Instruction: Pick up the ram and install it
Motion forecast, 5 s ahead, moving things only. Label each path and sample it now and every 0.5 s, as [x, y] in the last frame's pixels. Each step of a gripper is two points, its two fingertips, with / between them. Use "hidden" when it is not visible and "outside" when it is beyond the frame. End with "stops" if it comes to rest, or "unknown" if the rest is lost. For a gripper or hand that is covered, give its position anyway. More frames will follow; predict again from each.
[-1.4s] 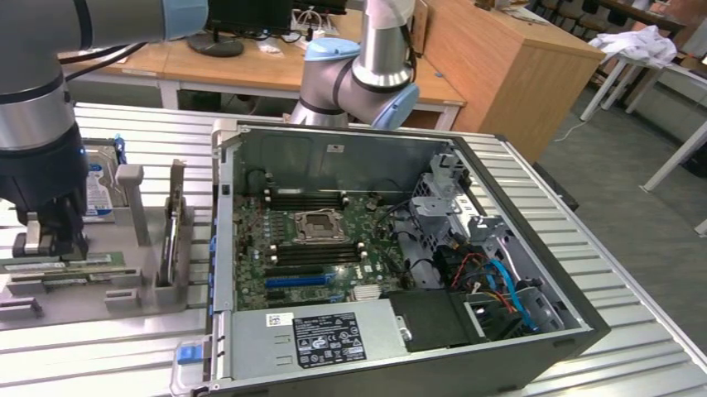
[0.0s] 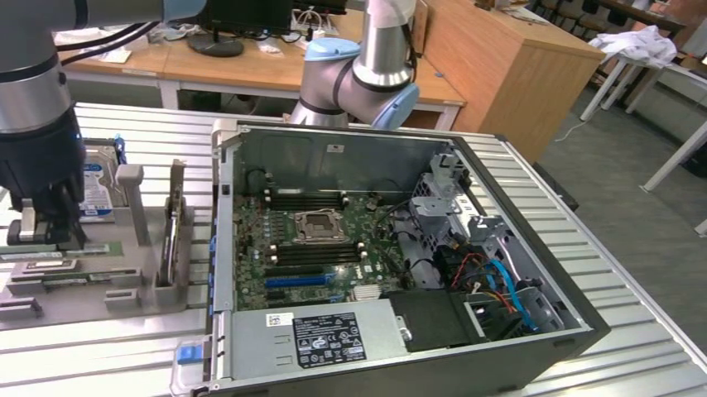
green RAM stick: [57, 251] [57, 249] [56, 246] [55, 243] [54, 240] [54, 237] [53, 234] [52, 230] [51, 227] [51, 223] [50, 219]
gripper: [73, 244]/[73, 245] [73, 241]/[73, 242] [72, 239]/[72, 240] [72, 236]/[71, 237] [71, 234]/[71, 235] [71, 231]/[70, 232] [70, 227]/[70, 228] [69, 224]/[69, 225] [69, 220]/[68, 221] [68, 216]/[68, 217] [67, 211]/[67, 212]

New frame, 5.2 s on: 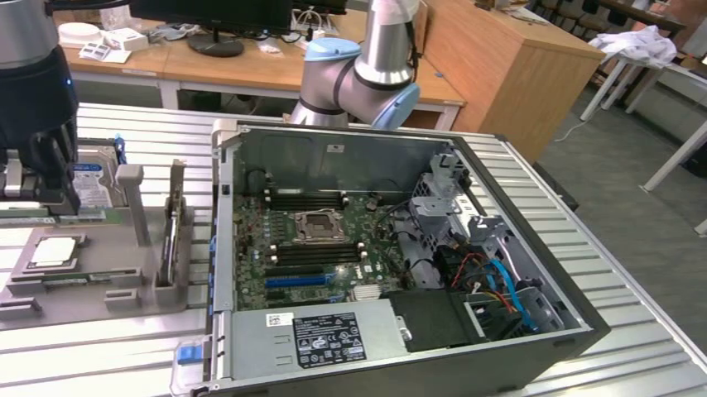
green RAM stick: [50, 217] [48, 213] [48, 208] [46, 204] [45, 199] [44, 195] [43, 191] [42, 187] [41, 183] [40, 176] [39, 170]
gripper: [67, 209]/[67, 210] [67, 204]/[67, 205] [67, 199]/[66, 200] [66, 194]/[66, 195] [66, 189]/[66, 190] [66, 185]/[65, 186] [65, 181]/[65, 182] [66, 177]/[65, 178] [66, 173]/[66, 174] [65, 166]/[65, 167] [65, 160]/[64, 161]

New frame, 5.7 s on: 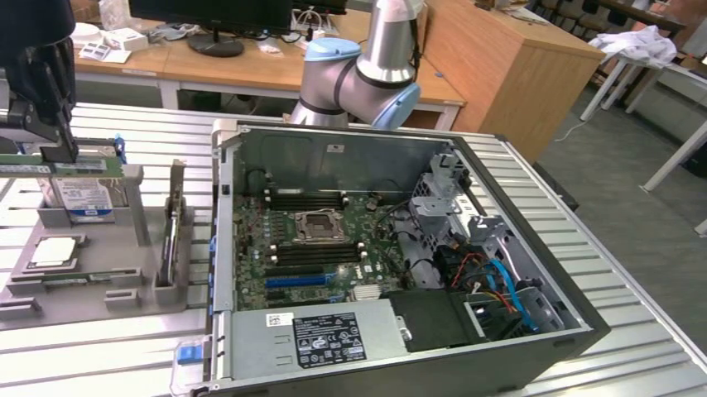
green RAM stick: [38, 167] [38, 167] [38, 166] [38, 165] [39, 165] [43, 165] [47, 165] [51, 165] [58, 165] [66, 163] [75, 163]
gripper: [64, 156]/[64, 157] [64, 156]/[64, 157] [64, 155]/[63, 156] [64, 155]/[63, 156] [66, 155]/[65, 156] [68, 155]/[67, 156] [73, 155]/[73, 156] [80, 155]/[80, 156] [86, 155]/[86, 156] [94, 154]/[93, 155] [103, 154]/[103, 155]

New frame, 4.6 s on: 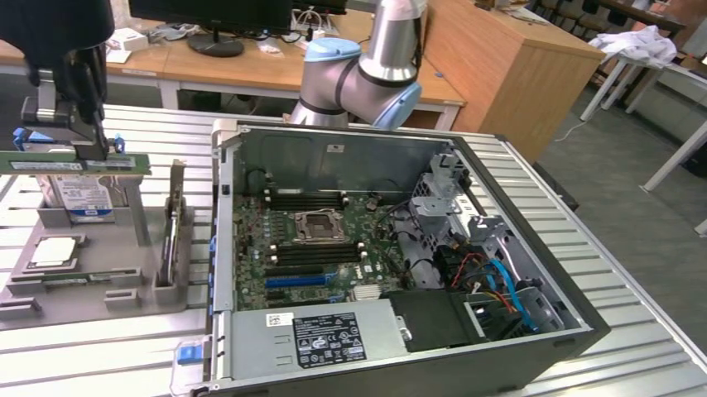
green RAM stick: [67, 163] [77, 163] [86, 163] [95, 162] [105, 162] [115, 161] [126, 161] [137, 160] [150, 160] [163, 160] [177, 161]
gripper: [96, 154]/[95, 155] [105, 154]/[104, 154] [113, 153]/[113, 154] [123, 153]/[123, 154] [133, 153]/[133, 154] [143, 152]/[143, 153] [153, 152]/[153, 153] [163, 151]/[163, 152] [175, 151]/[174, 152] [187, 152]/[187, 153] [200, 152]/[200, 153]

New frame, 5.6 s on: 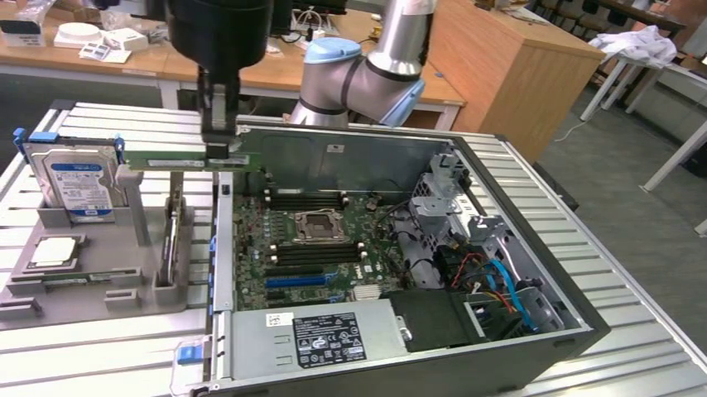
green RAM stick: [193, 161] [206, 161] [217, 162] [226, 162] [235, 162] [244, 162] [252, 163] [261, 164] [269, 164] [278, 165] [287, 166]
gripper: [217, 153]/[217, 154] [230, 154]/[230, 155] [240, 154]/[241, 155] [248, 154]/[248, 155] [257, 155]/[257, 156] [266, 155]/[266, 156] [274, 156]/[274, 157] [282, 156]/[282, 157] [290, 157]/[290, 158] [300, 157]/[300, 158] [308, 158]/[309, 159]

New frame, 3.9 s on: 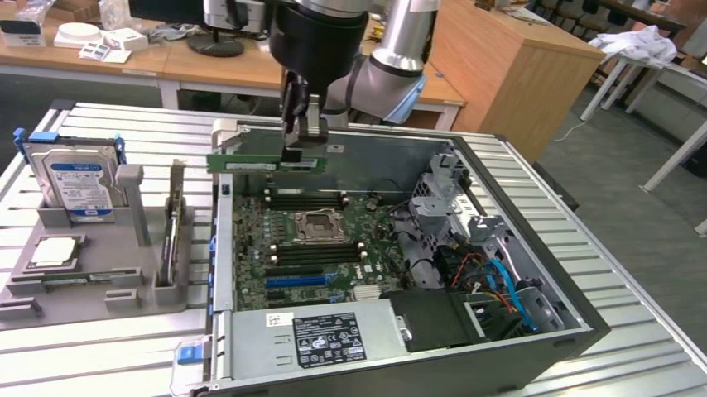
green RAM stick: [267, 164] [276, 165] [285, 165] [293, 166] [302, 167] [310, 167] [318, 167] [326, 168] [334, 168] stops
gripper: [289, 157]/[289, 158] [298, 157]/[298, 158] [307, 158]/[307, 159] [315, 158]/[315, 159] [323, 159]/[323, 160] [331, 159]/[332, 160] [340, 160]/[340, 161] [347, 160]/[347, 161] [353, 160]/[353, 161] [359, 161]/[359, 162] [359, 161]/[359, 162]

